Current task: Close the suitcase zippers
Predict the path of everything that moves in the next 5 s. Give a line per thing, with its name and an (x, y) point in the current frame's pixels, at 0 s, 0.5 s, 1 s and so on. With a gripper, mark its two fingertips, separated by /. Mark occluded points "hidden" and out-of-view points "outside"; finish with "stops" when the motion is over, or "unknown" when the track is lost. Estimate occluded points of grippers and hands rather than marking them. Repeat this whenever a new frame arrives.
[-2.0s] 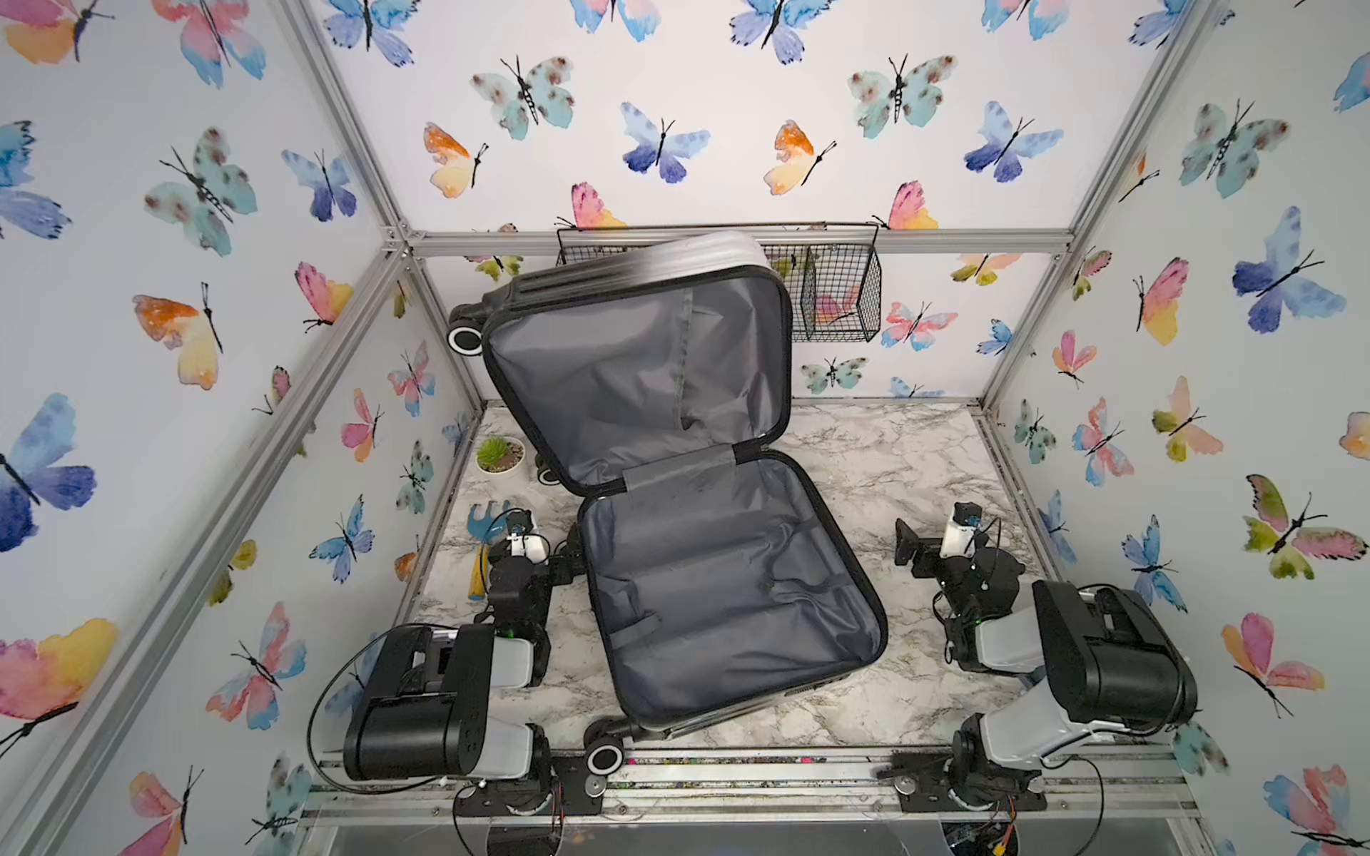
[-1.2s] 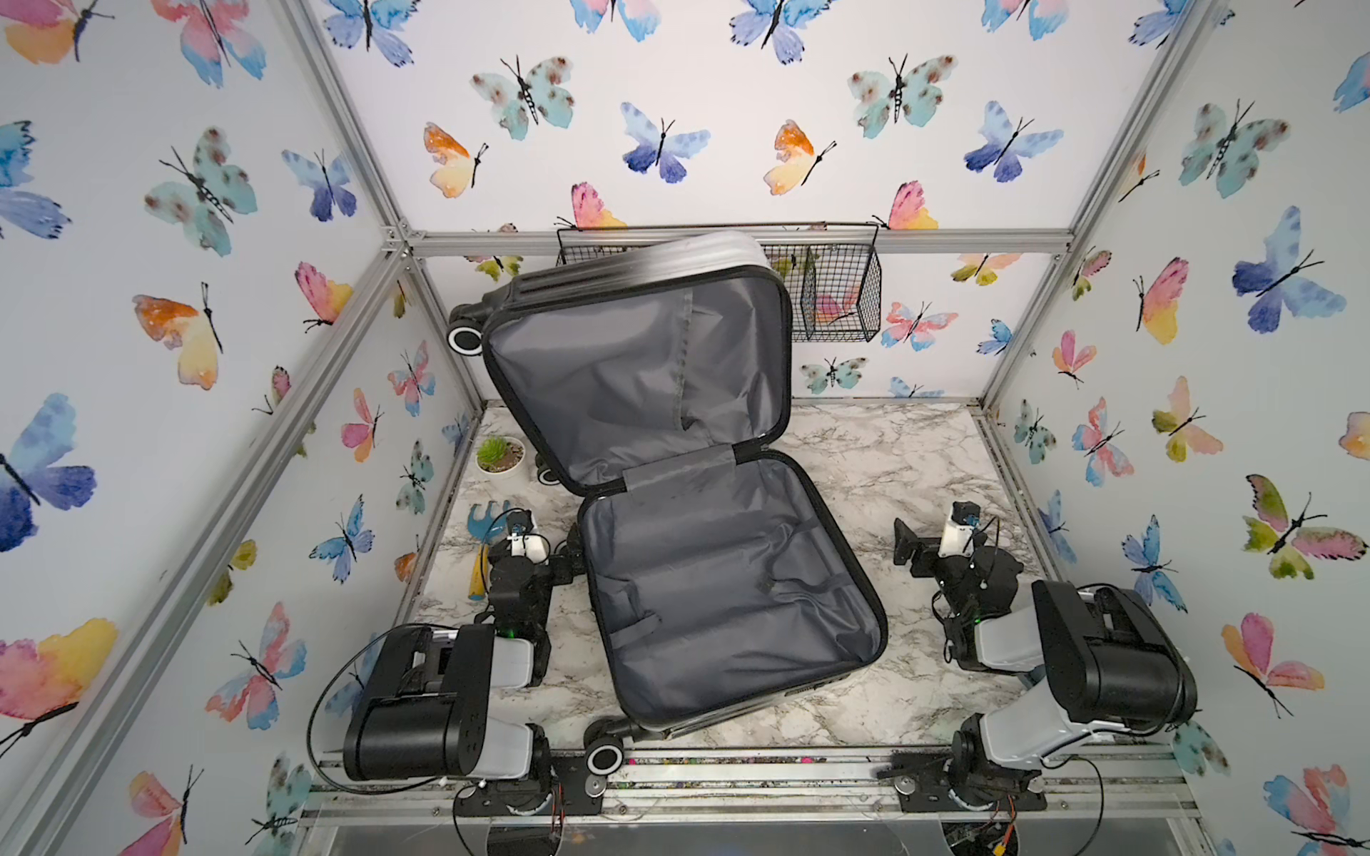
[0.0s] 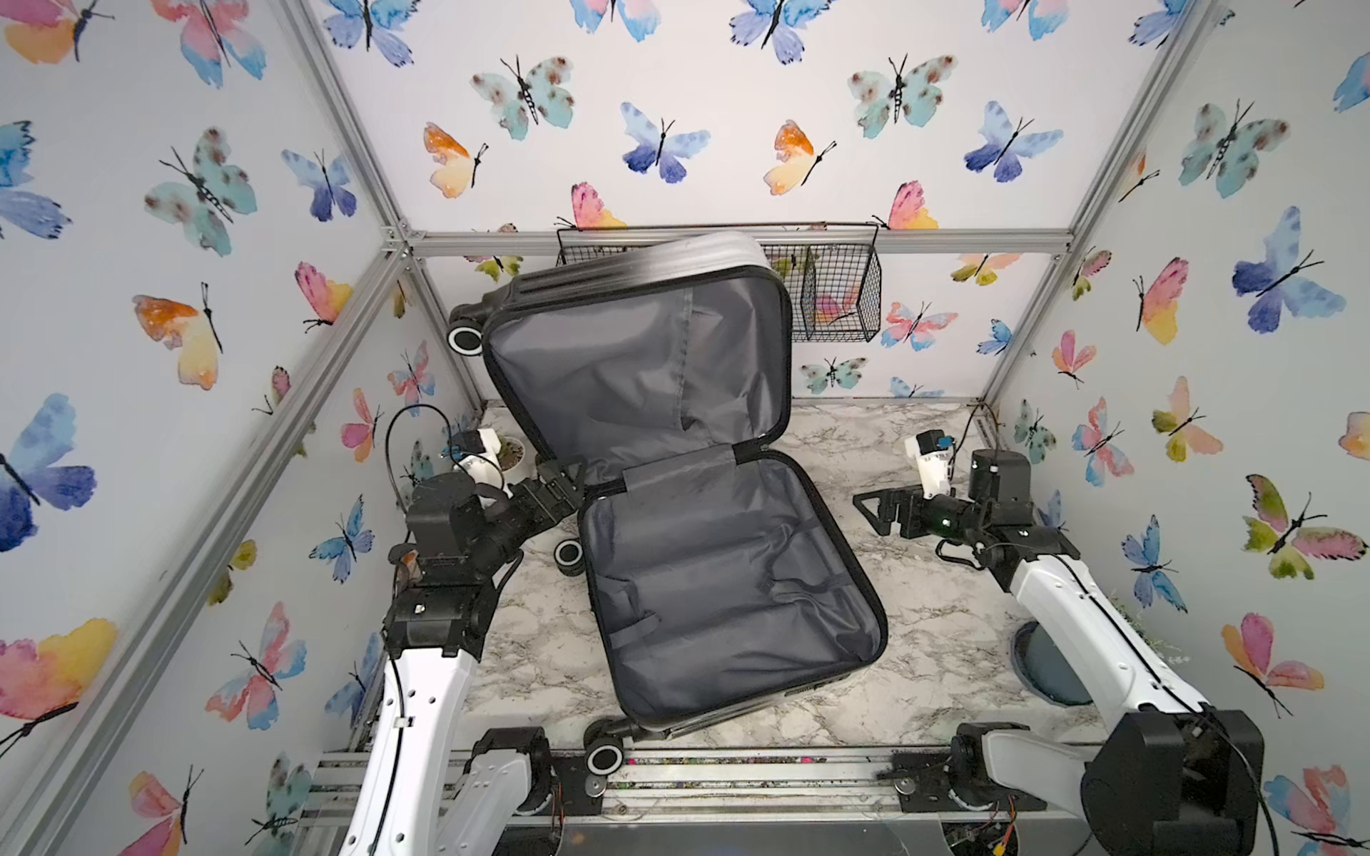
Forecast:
black and white astronaut suitcase: (677, 484) (677, 484) (677, 484) (677, 482) (671, 486) (662, 506) (653, 535) (656, 546) stops
robot's left gripper: (540, 482)/(583, 460) (557, 401)/(566, 359) (580, 321)/(582, 270) (596, 292)/(598, 268) (618, 278)/(619, 272) (654, 400)/(656, 396) (627, 501)/(658, 465) (575, 473)/(614, 441) (454, 528)/(507, 480) (504, 496)/(547, 460) (525, 475)/(566, 444)
robot's right gripper: (856, 499)/(894, 492) (826, 545)/(856, 538) (829, 545)/(838, 543) (832, 544)/(836, 544) (814, 542)/(816, 542) (794, 536)/(798, 537) (792, 532)/(811, 537) (793, 507)/(815, 512) (797, 475)/(823, 480) (775, 476)/(805, 478) (831, 484)/(855, 495)

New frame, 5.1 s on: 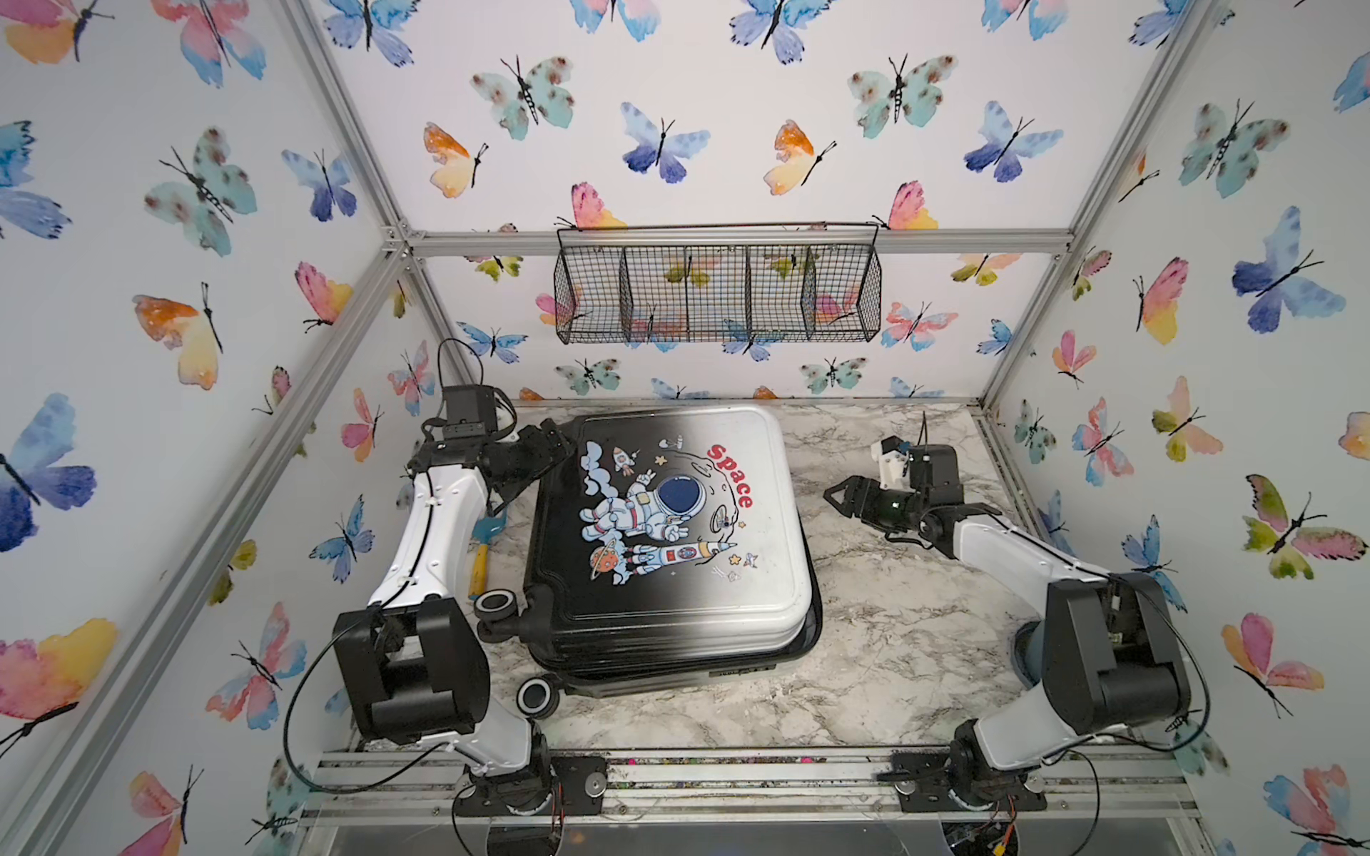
black and white astronaut suitcase: (664, 548) (668, 546) (659, 536) (657, 533) (657, 533) (657, 533) (658, 532) (659, 530) (659, 524) (657, 513) (653, 511)
robot's left gripper: (531, 475)/(572, 444) (558, 446)/(599, 420) (605, 401)/(647, 386) (652, 380)/(694, 372) (578, 416)/(634, 404) (457, 595)/(496, 543) (510, 592)/(524, 565) (518, 581)/(526, 569) (519, 564)/(525, 557) (510, 527)/(515, 523) (508, 519)/(513, 516)
robot's right gripper: (827, 491)/(850, 501) (793, 526)/(813, 530) (789, 575)/(810, 576) (776, 602)/(805, 596) (835, 519)/(868, 515) (817, 442)/(843, 445) (803, 446)/(827, 448) (800, 453)/(823, 453) (805, 476)/(827, 475) (831, 530)/(850, 521) (809, 540)/(819, 519)

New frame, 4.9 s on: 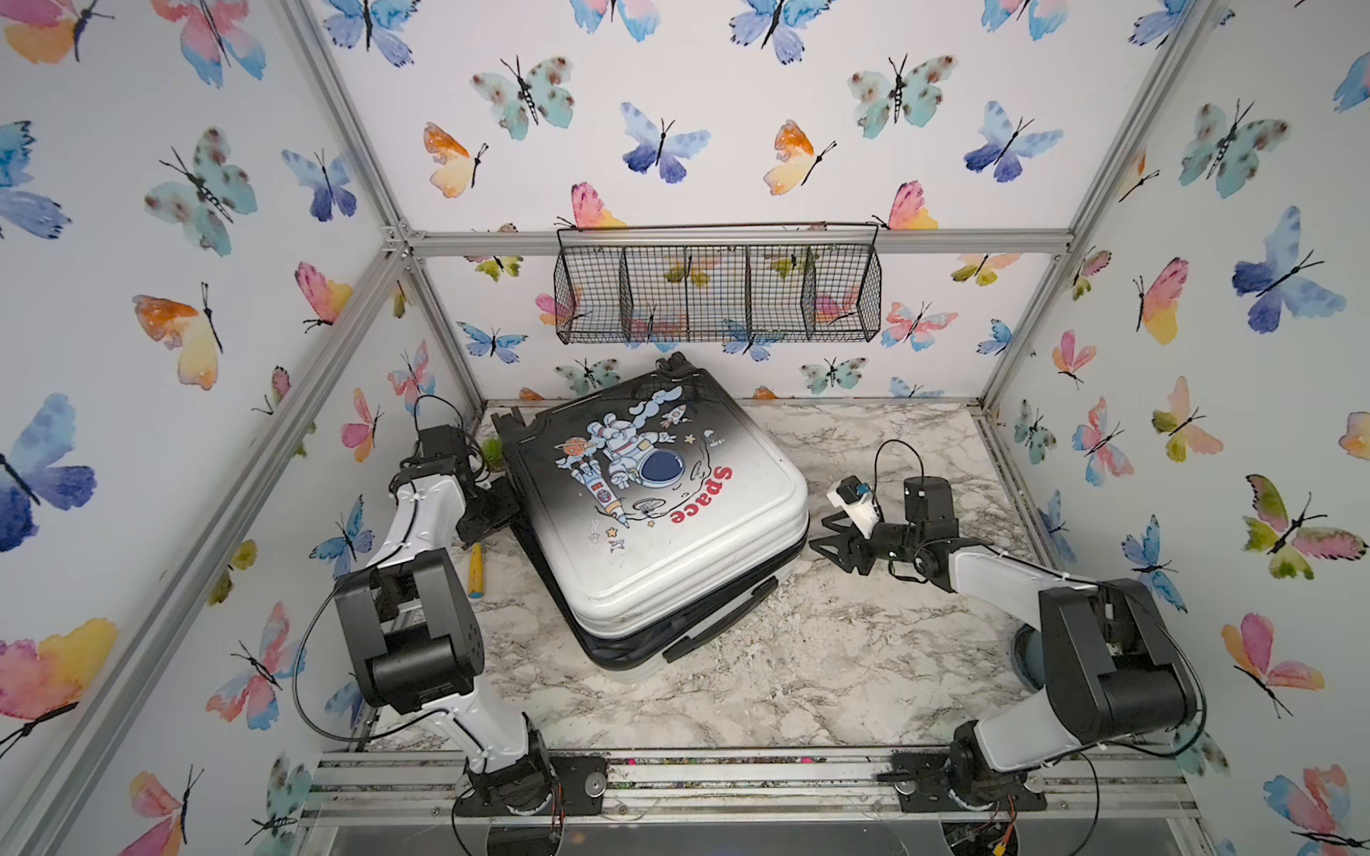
black and white astronaut suitcase: (653, 511) (653, 509) (651, 509) (651, 509) (652, 516) (651, 526) (652, 530) (653, 532) (657, 534) (667, 536) (673, 537)
robot's left gripper: (508, 519)/(513, 516) (508, 519)/(512, 517) (509, 517)/(514, 515) (509, 516)/(513, 514) (511, 514)/(515, 512) (508, 511)/(512, 508) (511, 511)/(515, 508) (510, 519)/(514, 516) (504, 572)/(507, 568) (529, 582)/(532, 577) (538, 581)/(540, 576)
robot's right gripper: (811, 541)/(823, 520) (803, 531)/(808, 511) (798, 524)/(801, 511) (798, 522)/(798, 520) (814, 553)/(814, 552) (809, 591)/(810, 590) (765, 631)/(766, 630) (732, 639)/(733, 638) (781, 589)/(782, 588) (756, 631)/(757, 630) (738, 666)/(738, 664)

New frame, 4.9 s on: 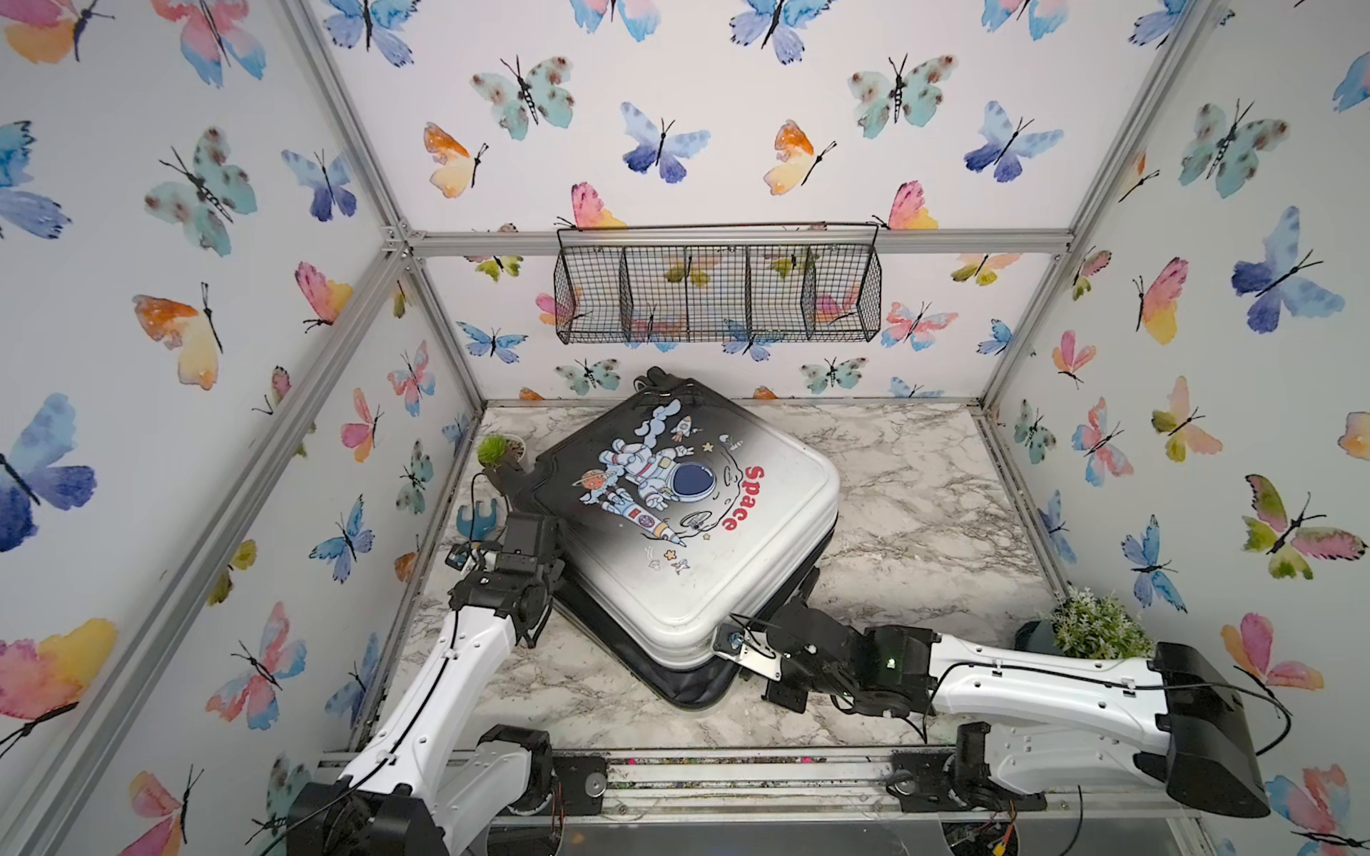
black and white astronaut suitcase: (672, 537) (679, 537) (661, 503) (672, 516) (677, 503) (683, 491) (694, 479) (707, 472) stops
robot's left gripper: (536, 584)/(539, 579) (537, 582)/(540, 577) (552, 591)/(554, 586) (560, 595)/(562, 590) (579, 604)/(593, 574) (521, 565)/(559, 526) (489, 497)/(543, 502) (542, 507)/(575, 543) (550, 510)/(574, 545) (551, 481)/(577, 523) (568, 502)/(589, 542)
robot's right gripper: (739, 664)/(739, 662) (744, 665)/(744, 664) (783, 589)/(784, 588) (779, 625)/(779, 624) (799, 588)/(800, 587) (824, 559)/(824, 558) (844, 524)/(845, 523) (854, 501)/(854, 500) (857, 497)/(858, 496) stops

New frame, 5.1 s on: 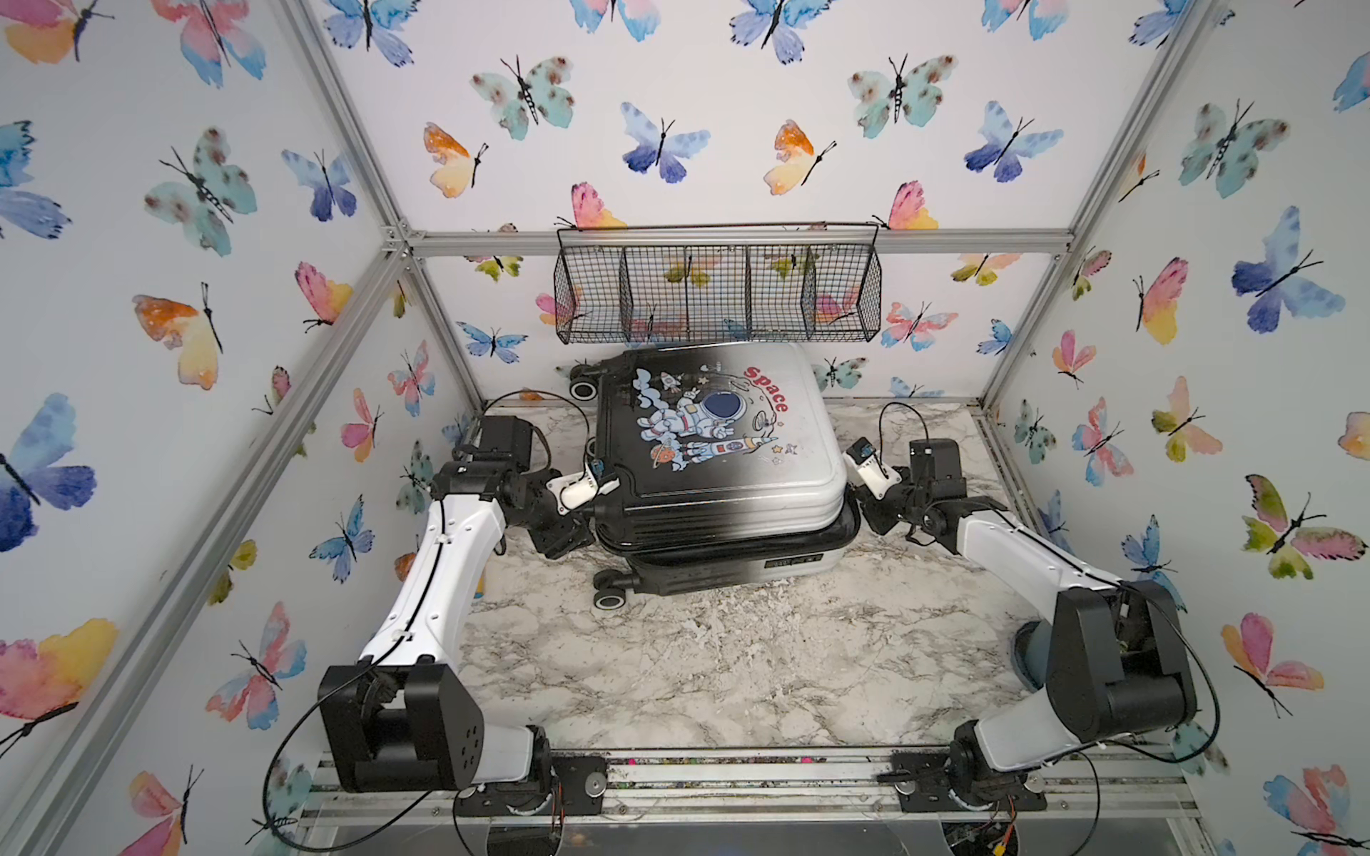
black and white astronaut suitcase: (717, 469) (717, 467) (717, 467) (717, 467) (730, 469) (732, 473) (734, 462) (735, 452) (732, 444) (721, 443) (711, 441)
robot's left gripper: (573, 503)/(591, 539) (587, 502)/(599, 530) (567, 499)/(584, 528) (570, 509)/(587, 540) (578, 508)/(589, 533) (573, 484)/(587, 508) (559, 472)/(578, 494) (556, 460)/(578, 483) (571, 462)/(598, 473) (546, 452)/(553, 455) (561, 474)/(592, 503)
robot's right gripper: (861, 490)/(862, 489) (863, 488)/(864, 488) (863, 489)/(864, 488) (863, 490)/(864, 489) (873, 497)/(873, 497) (882, 505)/(883, 504) (882, 525)/(883, 524) (856, 551)/(857, 550) (834, 602)/(834, 601) (859, 516)/(877, 496) (839, 489)/(852, 460)

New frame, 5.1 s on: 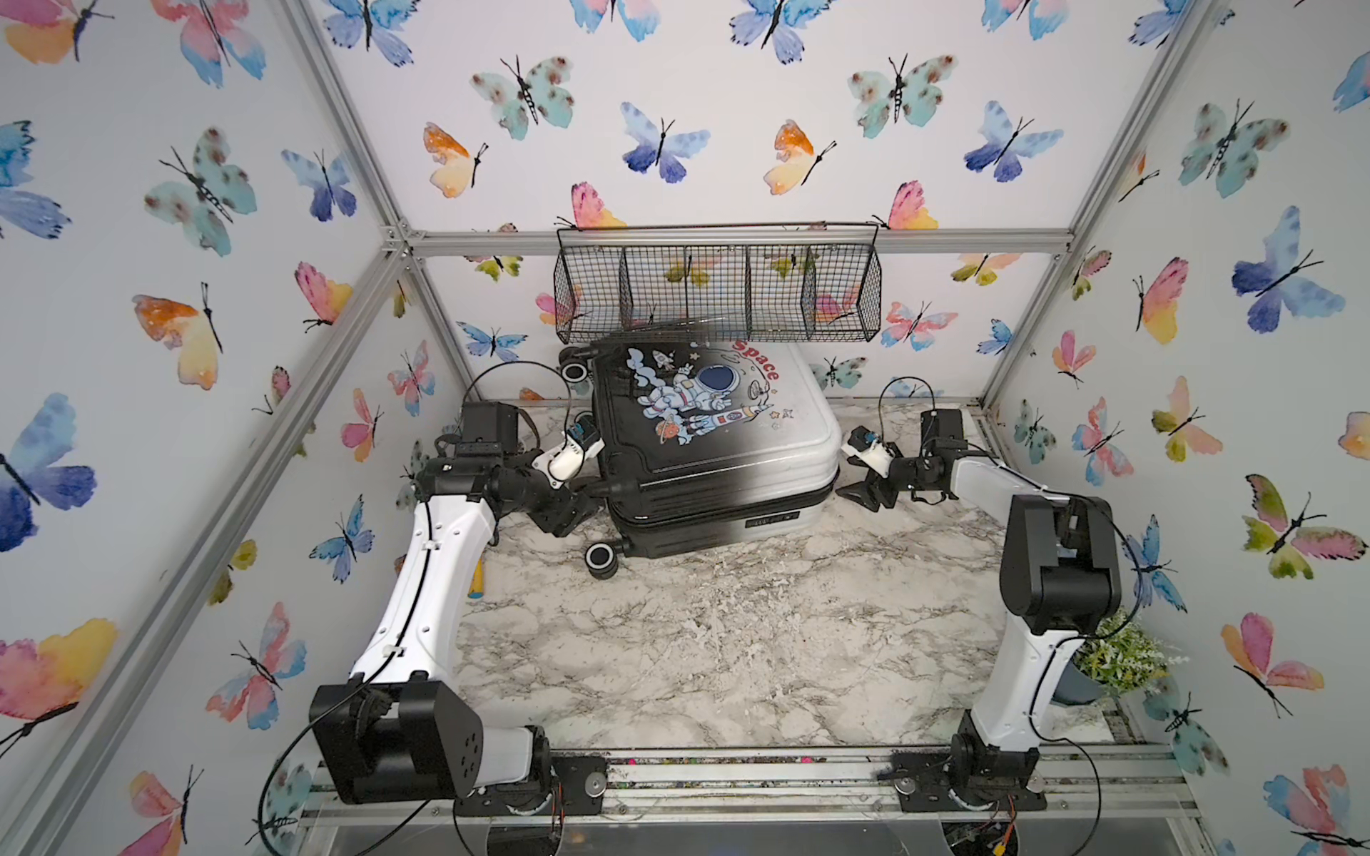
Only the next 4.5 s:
robot's right gripper: (836, 488)/(848, 459) (827, 481)/(831, 458) (819, 486)/(820, 473) (817, 488)/(818, 482) (820, 486)/(820, 485) (837, 493)/(837, 493) stops

